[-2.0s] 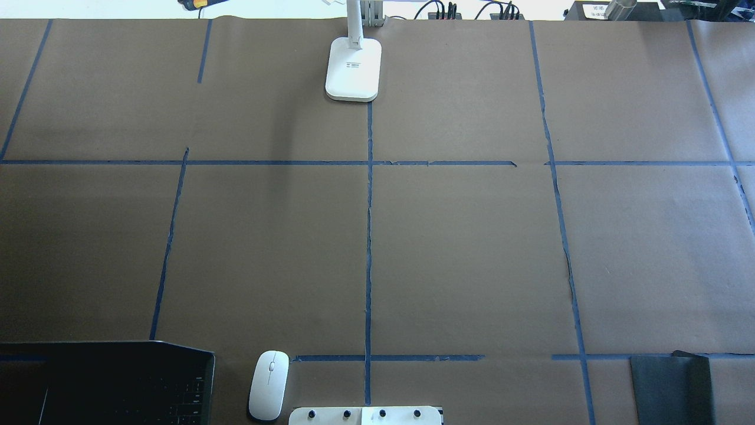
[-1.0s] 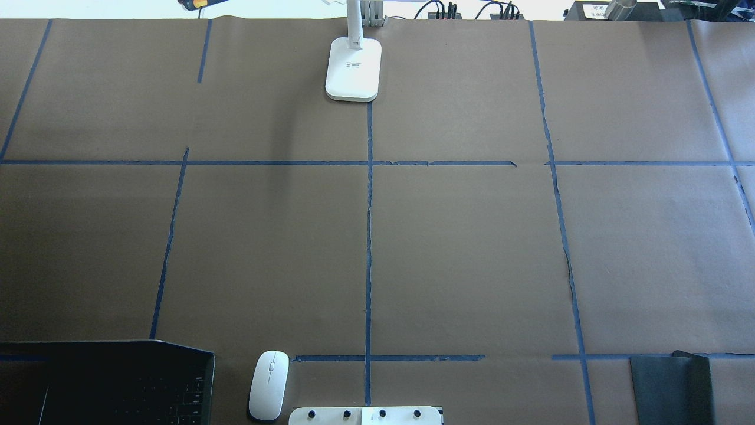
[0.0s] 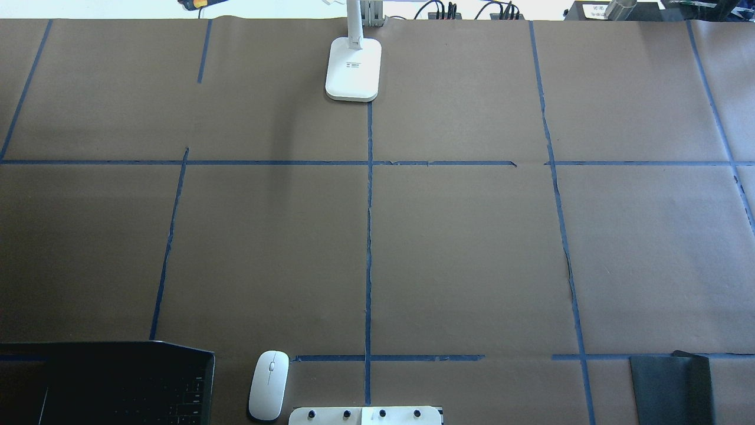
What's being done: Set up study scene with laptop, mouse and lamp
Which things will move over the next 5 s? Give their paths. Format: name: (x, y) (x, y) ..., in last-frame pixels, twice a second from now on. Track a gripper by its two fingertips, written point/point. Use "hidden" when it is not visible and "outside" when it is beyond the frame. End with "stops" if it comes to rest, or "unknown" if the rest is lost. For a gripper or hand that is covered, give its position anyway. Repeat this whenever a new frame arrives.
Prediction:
grey laptop: (108, 391) (108, 391) (108, 391) (108, 391) (108, 391) (114, 384) (119, 367) (113, 334) (178, 266) (242, 198) (286, 151)
robot's left gripper: outside (51, 166)/(76, 201) (73, 258)/(77, 311) (84, 296)/(72, 357) (83, 308)/(72, 363) (86, 323)/(82, 338) (73, 308)/(72, 311) (71, 258)/(70, 261) (145, 176)/(144, 178) (233, 113)/(232, 116) (285, 75)/(285, 78)

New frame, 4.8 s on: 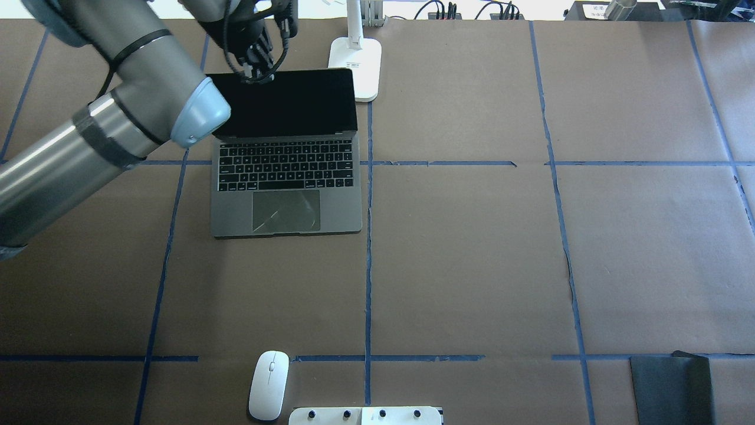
robot's left gripper: (275, 84)/(275, 86) (288, 72)/(288, 74) (285, 68)/(285, 81) (261, 42)/(261, 73) (162, 53)/(166, 89) (64, 73)/(81, 103) outside/(12, 133) outside stops
robot's right gripper: outside outside outside outside outside outside outside (746, 280)/outside (717, 318)/outside (680, 349)/(726, 358) (677, 366)/(720, 374)

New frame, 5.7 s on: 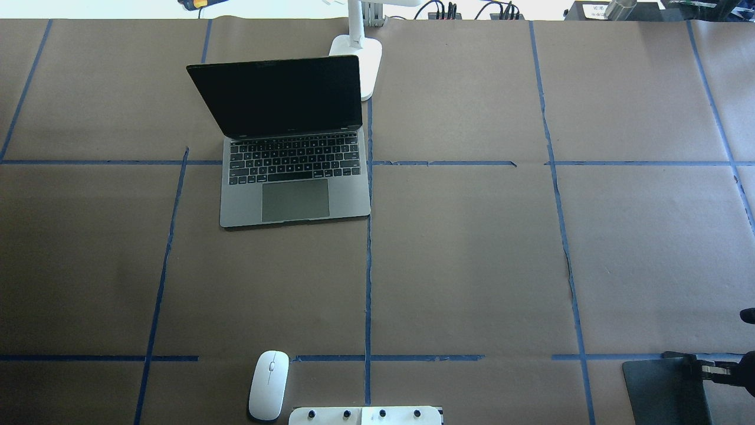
dark mouse pad: (667, 399) (633, 369) (599, 339) (550, 295) (467, 221) (416, 172) (414, 170) stops
robot's left gripper: outside outside outside outside outside/(0, 138) outside/(1, 138) outside/(2, 136) outside/(30, 133) (69, 154)/(107, 172) (127, 227)/(171, 248) (196, 310)/(241, 329)
robot's right gripper: (683, 370)/(698, 373) (679, 367)/(680, 368) (638, 326)/(638, 326) (572, 260)/(572, 260) (491, 188)/(492, 188) (440, 141)/(441, 142) (427, 134)/(429, 135) (444, 124)/(474, 133) (528, 120)/(572, 118) (670, 144)/(714, 133) outside

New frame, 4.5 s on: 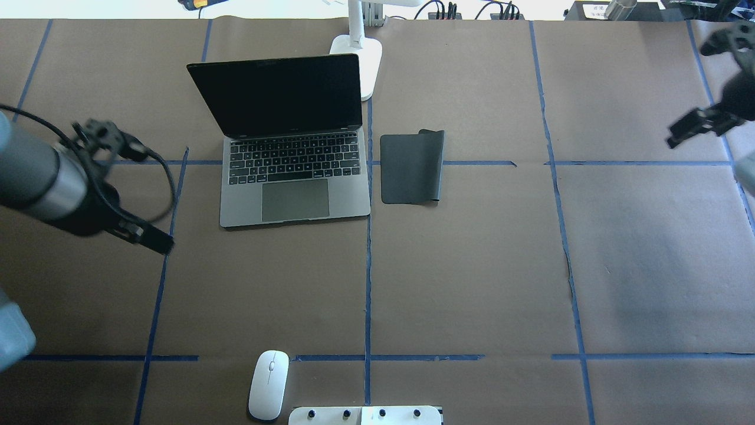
white computer mouse: (269, 385) (269, 385) (269, 385) (269, 385) (269, 385) (269, 384) (270, 382) (270, 370) (275, 344) (298, 300) (337, 252)
robot's left gripper: (127, 227)/(171, 248) (196, 310)/(241, 329) (226, 386)/(272, 405) (237, 396)/(283, 414) (239, 396)/(284, 414) (246, 396)/(280, 410) (249, 396)/(279, 408) (250, 385)/(280, 396) (254, 358)/(285, 368) (280, 318)/(311, 325) (321, 272)/(353, 277)
robot's right gripper: (670, 144)/(714, 133) outside outside stops

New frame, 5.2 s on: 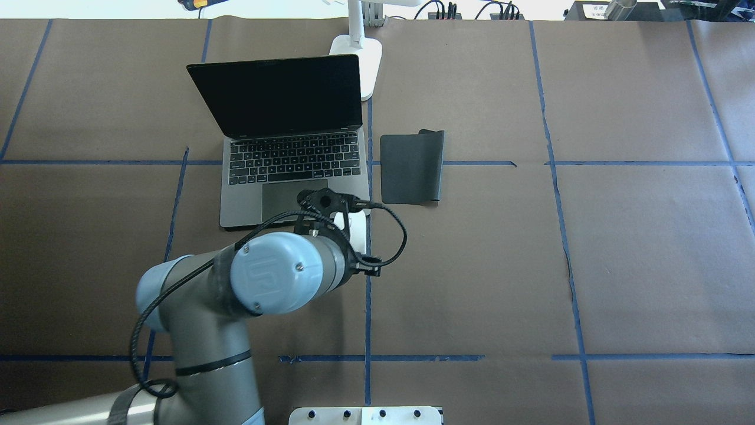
white computer mouse: (350, 236) (377, 202) (403, 169) (421, 148) (420, 153) stops
robot's left gripper: (336, 254)/(368, 258) (387, 201)/(417, 202) (409, 166)/(437, 166) (410, 159)/(438, 161) (406, 155)/(448, 159) (391, 167)/(435, 170) (304, 190)/(351, 198) (165, 168)/(212, 181) outside/(40, 155) outside outside

